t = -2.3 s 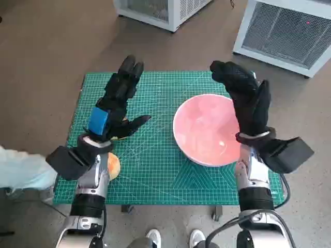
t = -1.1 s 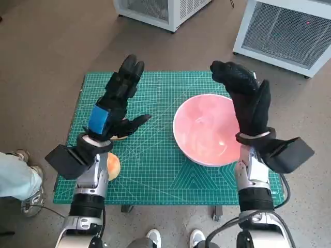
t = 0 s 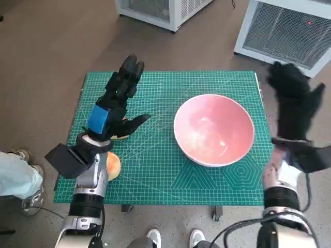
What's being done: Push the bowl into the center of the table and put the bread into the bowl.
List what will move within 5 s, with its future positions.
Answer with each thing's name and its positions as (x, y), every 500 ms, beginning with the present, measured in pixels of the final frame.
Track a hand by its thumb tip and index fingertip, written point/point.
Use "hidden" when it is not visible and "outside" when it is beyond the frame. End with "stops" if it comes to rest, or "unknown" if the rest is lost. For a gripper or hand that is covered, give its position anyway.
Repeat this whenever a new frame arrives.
pink bowl: (213, 130) (213, 130) (213, 130) (211, 130) (200, 127) (186, 126) (176, 126) stops
hand on the left: (150, 115)/(142, 63) (150, 115)/(142, 63) (150, 115)/(141, 63) (148, 115)/(140, 62) (143, 118)/(134, 65) (138, 121)/(127, 68) (136, 122)/(125, 70) (136, 122)/(124, 70) (139, 119)/(128, 68) (145, 117)/(136, 63) (152, 115)/(145, 57)
hand on the right: (323, 84)/(276, 63) (317, 95)/(281, 80) (307, 104)/(281, 94) (286, 104)/(262, 97) (268, 100)/(244, 94) (256, 94)/(231, 87) (246, 91)/(222, 85) (250, 83)/(225, 78) (257, 69)/(221, 60) (261, 66)/(214, 54) (262, 73)/(209, 58)

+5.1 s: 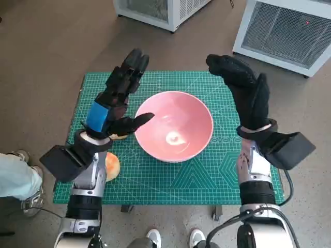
oblong ridged bread: (111, 128) (111, 128) (111, 128) (111, 128) (111, 128) (111, 128) (111, 128) hidden (116, 103) (139, 104) (165, 116)
hand on the left: (154, 115)/(147, 56) (123, 119)/(123, 59) (104, 125)/(110, 67) (103, 133)/(114, 82) (107, 137)/(121, 95) (109, 141)/(124, 106) (109, 140)/(122, 113) (108, 135)/(122, 109) (111, 116)/(129, 88) (132, 116)/(155, 88) (154, 126)/(183, 104)
hand on the right: (263, 74)/(208, 58) (259, 75)/(205, 60) (257, 75)/(203, 62) (256, 74)/(202, 62) (256, 74)/(202, 62) (258, 74)/(203, 61) (259, 75)/(205, 61) (259, 75)/(204, 62) (260, 76)/(204, 62) (261, 77)/(205, 63) (261, 79)/(207, 65)

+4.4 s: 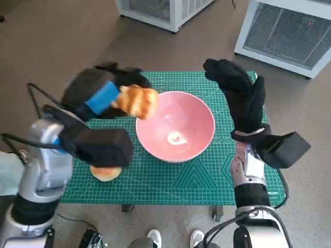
oblong ridged bread: (133, 101) (163, 115) (175, 119) (170, 118) (174, 136) (176, 134) (177, 130) stops
hand on the left: (127, 114)/(149, 85) (152, 126)/(180, 103) (163, 129)/(192, 107) (159, 138)/(194, 106) (140, 145)/(173, 103) (109, 155)/(139, 107) (89, 167)/(119, 118) (87, 177)/(117, 131) (94, 182)/(124, 144) (101, 182)/(128, 155) (99, 178)/(122, 162)
hand on the right: (261, 76)/(205, 63) (261, 78)/(206, 64) (265, 84)/(209, 69) (269, 82)/(213, 66) (266, 81)/(211, 66) (263, 81)/(208, 67) (260, 81)/(206, 68) (259, 79)/(205, 67) (260, 79)/(206, 67) stops

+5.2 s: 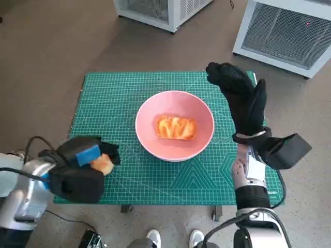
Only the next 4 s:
round bread bun: (100, 162) (94, 132) (127, 117) (160, 102) (173, 106) (179, 121) (175, 139) (172, 143) (172, 142)
hand on the left: (97, 176)/(118, 163) (97, 145)/(112, 131) (129, 131)/(146, 118) (160, 116)/(180, 104) (172, 119)/(195, 107) (175, 127)/(204, 101) (170, 124)/(194, 73) (164, 114)/(166, 52) (159, 104)/(148, 48)
hand on the right: (263, 79)/(208, 67) (263, 80)/(208, 67) (265, 81)/(210, 68) (267, 83)/(213, 69) (272, 85)/(218, 70) (278, 85)/(223, 68) (281, 84)/(226, 66) (281, 82)/(226, 64) (279, 78)/(222, 62)

